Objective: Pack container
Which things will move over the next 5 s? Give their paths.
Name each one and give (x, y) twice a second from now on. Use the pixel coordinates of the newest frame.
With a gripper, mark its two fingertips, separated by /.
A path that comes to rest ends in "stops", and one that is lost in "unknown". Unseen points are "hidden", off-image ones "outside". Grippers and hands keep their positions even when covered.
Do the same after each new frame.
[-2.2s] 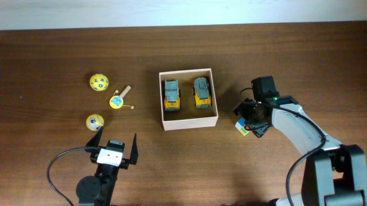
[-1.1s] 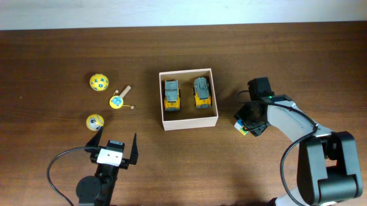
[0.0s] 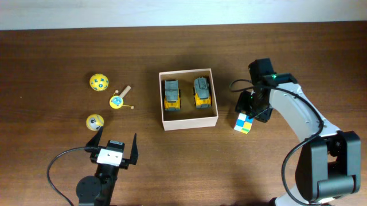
multicolored puzzle cube: (244, 123) (243, 124) (242, 124) (243, 124) (243, 111) (219, 96) (201, 88) hidden hidden hidden hidden
robot's right gripper: (238, 111)/(254, 117) (234, 120)/(249, 125) (235, 122)/(250, 127) (237, 122)/(248, 125) (236, 109)/(247, 112) (227, 81)/(239, 81) (179, 88)/(192, 85) (177, 93)/(188, 90) (181, 87)/(192, 85) stops

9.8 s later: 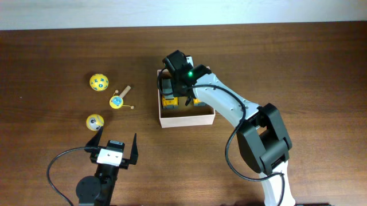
robot's left gripper: (103, 128)/(134, 134) (103, 128)/(134, 134) (103, 128)/(134, 134) (103, 128)/(134, 134) (98, 130)/(129, 132) (73, 140)/(105, 131) (80, 125)/(114, 120) (106, 116)/(136, 114) (100, 94)/(129, 86) (85, 73)/(113, 64) (77, 88)/(101, 77)
robot's right gripper: (182, 87)/(190, 86) (185, 72)/(196, 70) (226, 72)/(245, 72) (251, 69)/(273, 72) (322, 60)/(357, 80) (353, 67)/outside stops

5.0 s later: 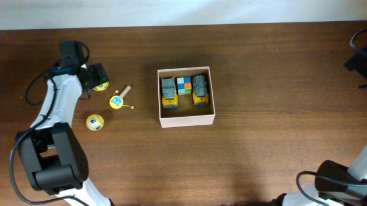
yellow ball with blue markings: (99, 82) hidden hidden hidden hidden (118, 57) (154, 82) (172, 108) (171, 109) (171, 109) (171, 105)
robot's left gripper: (77, 88)/(101, 77) (84, 88)/(108, 80) (88, 88)/(110, 80) (96, 88)/(106, 84) (98, 80)/(109, 76) (116, 58)/(127, 57) (164, 85)/(173, 92) (167, 108)/(176, 116) (167, 108)/(175, 116) (166, 107)/(174, 115) (166, 99)/(176, 110)

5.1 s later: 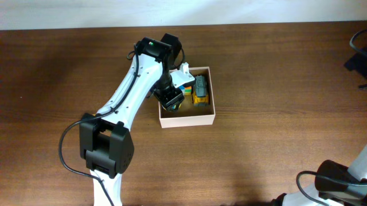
yellow ball with blue markings: (171, 104) (171, 113) stops
yellow ball with gray eye: (95, 122) (95, 122) (95, 122) (95, 122) (95, 122) (95, 121) (95, 121) (97, 121) (100, 121) (111, 98) (123, 76)
robot's left gripper: (165, 99)/(176, 110) (163, 98)/(177, 113) (150, 69)/(168, 79) (96, 90)/(118, 88) (94, 112)/(115, 109) (89, 123)/(110, 118) (88, 121)/(109, 117) (89, 125)/(110, 121) (96, 126)/(107, 124) (98, 118)/(109, 116) (117, 78)/(129, 78)

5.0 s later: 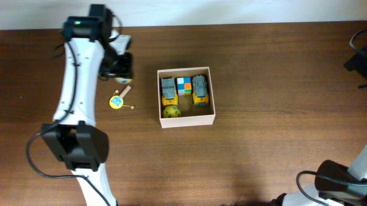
yellow ball with gray eye: (123, 74) (152, 87) (166, 103) (169, 104) (169, 101) (169, 101) (169, 101) (169, 101) (169, 101) (175, 102) (180, 103)
robot's left gripper: (122, 77)/(133, 77) (169, 89)/(178, 95) (162, 106)/(172, 113) (160, 101)/(176, 113) (140, 91)/(160, 98) (148, 88)/(168, 95) (146, 87)/(166, 94) (142, 86)/(161, 94) (144, 88)/(163, 96) (150, 89)/(169, 98) (171, 92)/(189, 104)

